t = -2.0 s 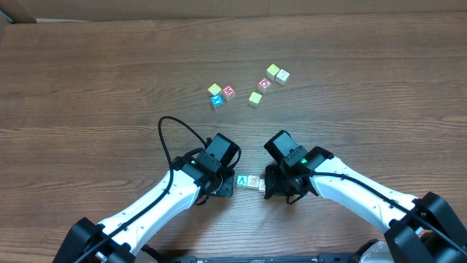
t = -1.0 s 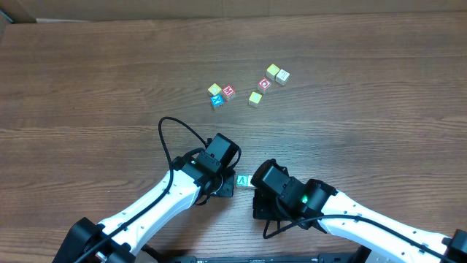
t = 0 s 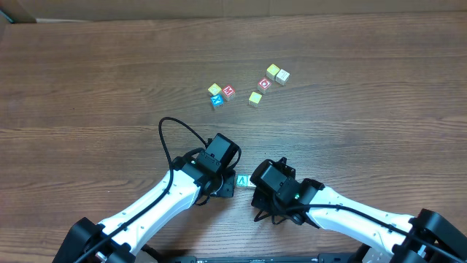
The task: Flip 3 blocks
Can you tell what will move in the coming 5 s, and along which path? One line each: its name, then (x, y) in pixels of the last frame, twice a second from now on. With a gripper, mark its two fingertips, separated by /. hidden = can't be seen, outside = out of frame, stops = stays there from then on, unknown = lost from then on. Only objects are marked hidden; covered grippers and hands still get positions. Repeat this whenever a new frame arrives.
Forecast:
robot's left gripper: (219, 183)/(224, 184) (219, 184)/(224, 184) (219, 184)/(225, 184) (218, 184)/(226, 185) (221, 184)/(222, 185) (226, 178)/(226, 178) stops
robot's right gripper: (261, 199)/(261, 199) (261, 194)/(261, 194) (257, 194)/(258, 194) (269, 193)/(269, 193) (287, 189)/(287, 189) (286, 190)/(286, 190) (282, 187)/(282, 187) (275, 181)/(275, 181) (273, 183)/(273, 183) (275, 197)/(275, 197) (262, 197)/(262, 197)

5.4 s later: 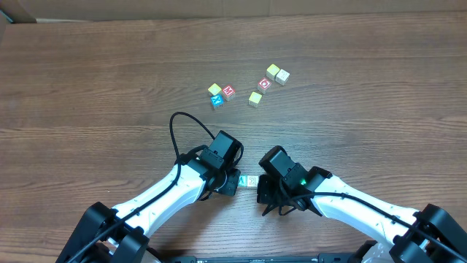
robot's right gripper: (262, 194)/(262, 194) (262, 193)/(262, 193) (261, 192)/(261, 192) (265, 192)/(265, 192) (277, 186)/(277, 186) (277, 185)/(277, 185) (276, 184)/(276, 184) (275, 183)/(275, 183) stops

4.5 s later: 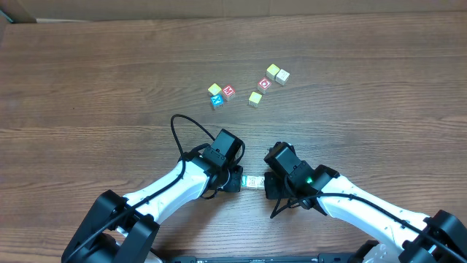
robot's right gripper: (272, 183)/(272, 183) (274, 181)/(274, 181) (273, 187)/(273, 187) (275, 174)/(275, 174) (265, 173)/(265, 173) (263, 173)/(263, 173) (264, 176)/(264, 176) (264, 175)/(264, 175) (264, 173)/(264, 173) (274, 146)/(274, 146) (282, 163)/(282, 163)

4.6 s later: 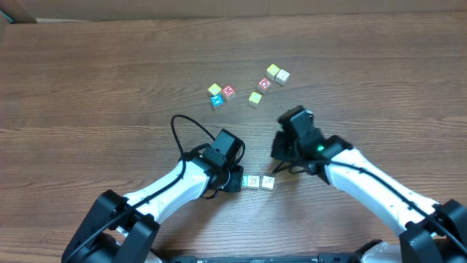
robot's right gripper: (282, 147)/(282, 147) (280, 162)/(280, 162) (270, 172)/(270, 172) (270, 174)/(270, 174) (292, 186)/(292, 186) (278, 188)/(278, 188) (275, 187)/(275, 187) (273, 185)/(273, 185) (272, 184)/(272, 184) (271, 184)/(271, 184) (267, 192)/(267, 192)

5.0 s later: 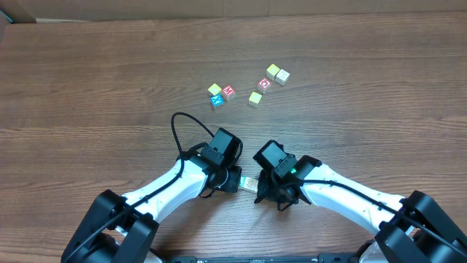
robot's left gripper: (231, 180)/(231, 180) (230, 178)/(230, 178) (229, 174)/(229, 174) (229, 173)/(229, 173) stops
robot's right gripper: (267, 192)/(267, 192) (265, 193)/(265, 193) (260, 197)/(260, 197) (259, 198)/(259, 198) (259, 198)/(259, 198) (259, 200)/(259, 200) (262, 201)/(262, 201) (263, 199)/(263, 199) (264, 193)/(264, 193) stops

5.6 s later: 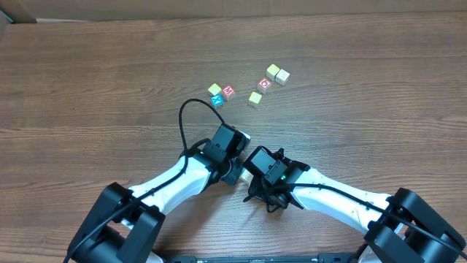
robot's left gripper: (232, 165)/(232, 165) (232, 164)/(232, 164) (234, 162)/(234, 162) (235, 160)/(235, 160) (237, 158)/(237, 158) (238, 157)/(238, 157) (239, 157)/(239, 157) (240, 156)/(240, 156) stops
robot's right gripper: (261, 192)/(261, 192) (260, 193)/(260, 193) (258, 194)/(258, 194) (257, 195)/(257, 195) (257, 195)/(257, 195) (254, 197)/(255, 197) (254, 198)/(254, 198) stops

